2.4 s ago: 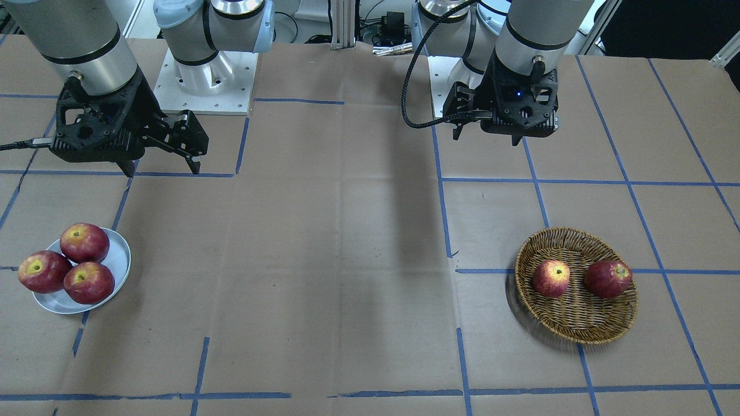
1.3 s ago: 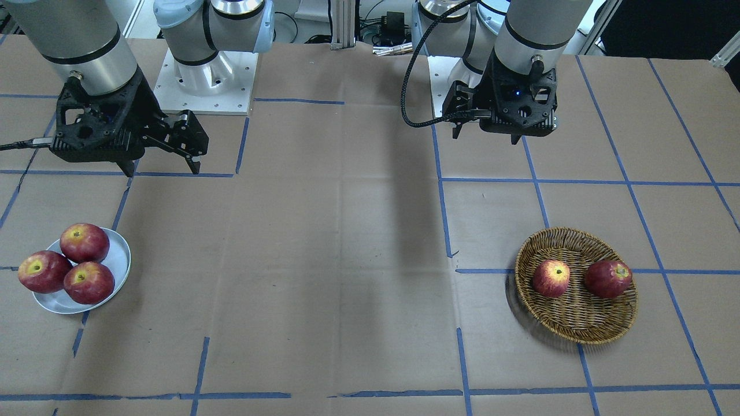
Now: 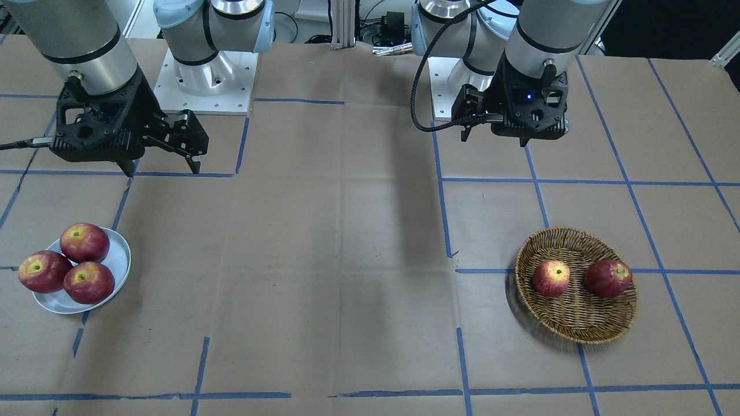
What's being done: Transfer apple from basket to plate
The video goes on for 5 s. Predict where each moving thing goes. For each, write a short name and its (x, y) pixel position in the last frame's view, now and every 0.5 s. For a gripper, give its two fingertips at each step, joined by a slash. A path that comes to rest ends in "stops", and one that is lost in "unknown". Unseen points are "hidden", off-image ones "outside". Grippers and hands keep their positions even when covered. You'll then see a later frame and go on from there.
red-yellow apple: (552, 277) (552, 277) (552, 277) (552, 278) (554, 279) (542, 279) (441, 265) (377, 259) (359, 263) (342, 266) (340, 267)
robot's left gripper: (519, 146)/(467, 141) (544, 217)/(495, 204) (578, 262)/(534, 245) (578, 284)/(538, 265) (571, 287)/(539, 271) (562, 280)/(540, 270) (474, 262)/(449, 256) (369, 245)/(345, 239) (358, 250)/(336, 245) (352, 265)/(331, 259) (358, 267)/(322, 258)

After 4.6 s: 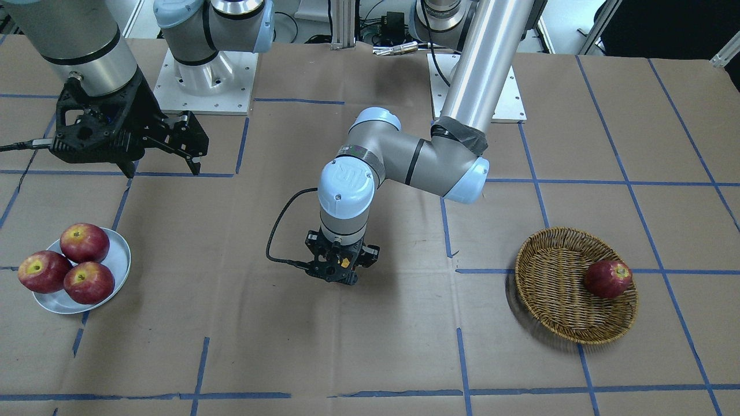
red-yellow apple: (340, 267) (340, 267) (340, 267) (340, 267) (340, 267) (340, 267) (340, 267) (340, 267) (339, 268) (319, 269) (186, 261)
robot's left gripper: (352, 266)/(331, 260) (361, 266)/(320, 256) (399, 236)/(349, 227) (455, 196)/(399, 188) (493, 171)/(437, 164) (520, 165)/(466, 159) (537, 138)/(482, 134) (542, 89)/(487, 85) (544, 83)/(488, 79) (554, 115)/(498, 113) (553, 118)/(498, 116)
robot's right gripper: (196, 171)/(136, 173) (196, 172)/(136, 174) (196, 175)/(135, 177) (229, 198)/(170, 201) (311, 237)/(259, 237) (353, 261)/(306, 261) (362, 266)/(320, 266) (360, 261)/(320, 262) (353, 265)/(329, 266) (345, 265)/(319, 265) (226, 257)/(196, 256)

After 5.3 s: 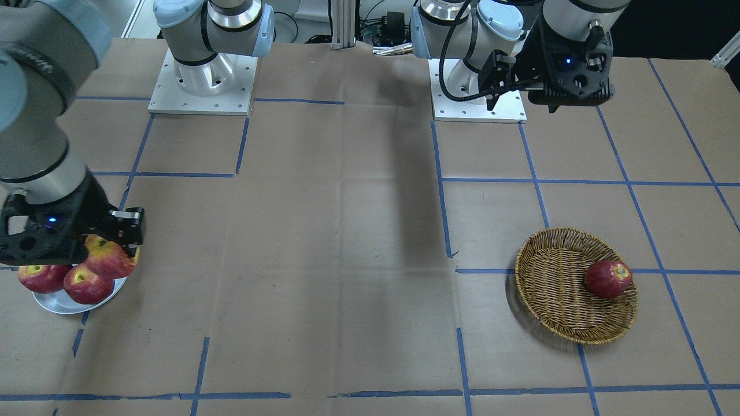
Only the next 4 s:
red-yellow apple: (110, 257) (86, 254) (61, 251) (49, 250) (52, 251) stops
robot's right gripper: (134, 251)/(101, 252) (61, 240)/(30, 244) (61, 244)/(32, 247) (69, 247)/(42, 251) (72, 247)/(20, 254) (75, 239)/(16, 248) (157, 196)/(98, 199) (196, 173)/(137, 175) (196, 167)/(138, 169)

